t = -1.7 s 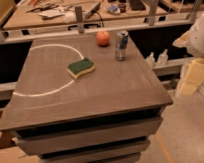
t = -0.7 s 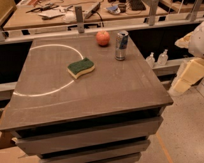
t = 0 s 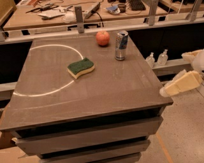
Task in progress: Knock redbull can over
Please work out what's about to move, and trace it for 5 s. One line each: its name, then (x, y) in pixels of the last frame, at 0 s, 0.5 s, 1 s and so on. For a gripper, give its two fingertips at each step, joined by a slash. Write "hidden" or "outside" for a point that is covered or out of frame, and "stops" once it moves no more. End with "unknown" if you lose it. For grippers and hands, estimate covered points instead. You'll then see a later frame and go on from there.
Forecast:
blue and silver Red Bull can: (121, 46) (121, 46) (121, 46) (121, 46) (121, 46) (121, 46) (121, 46) (121, 46) (121, 46) (120, 45) (120, 40)
robot gripper with yellow fingers: (161, 92)/(182, 55) (150, 84)/(178, 52) (145, 76)/(178, 47) (142, 68)/(177, 44) (135, 64)/(169, 42) (127, 60)/(160, 41) (120, 60)/(149, 42) (114, 58)/(142, 39) (109, 49)/(129, 35) (110, 43)/(121, 34) (112, 38)/(120, 30)

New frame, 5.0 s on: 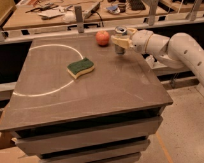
blue and silver Red Bull can: (120, 40) (126, 39) (126, 39) (123, 43) (122, 51) (123, 52) (122, 56) (120, 58) (117, 62) (114, 68) (111, 70)
robot gripper with yellow fingers: (112, 38)/(120, 30) (117, 40)/(123, 29) (117, 42)/(122, 30) (115, 48)/(117, 35) (116, 59)/(114, 47) (118, 61)/(115, 50) (118, 65)/(113, 54) (118, 68)/(110, 59) (116, 72)/(107, 63) (114, 78)/(104, 69) (113, 80)/(101, 71)

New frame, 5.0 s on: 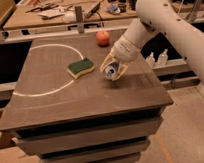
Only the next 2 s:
blue and silver Red Bull can: (111, 70) (111, 74) (111, 76) (109, 76) (108, 75)
robot gripper with yellow fingers: (113, 80)/(101, 71) (127, 84)/(94, 61) (135, 83)/(97, 54) (140, 80)/(104, 48) (144, 76)/(111, 43)

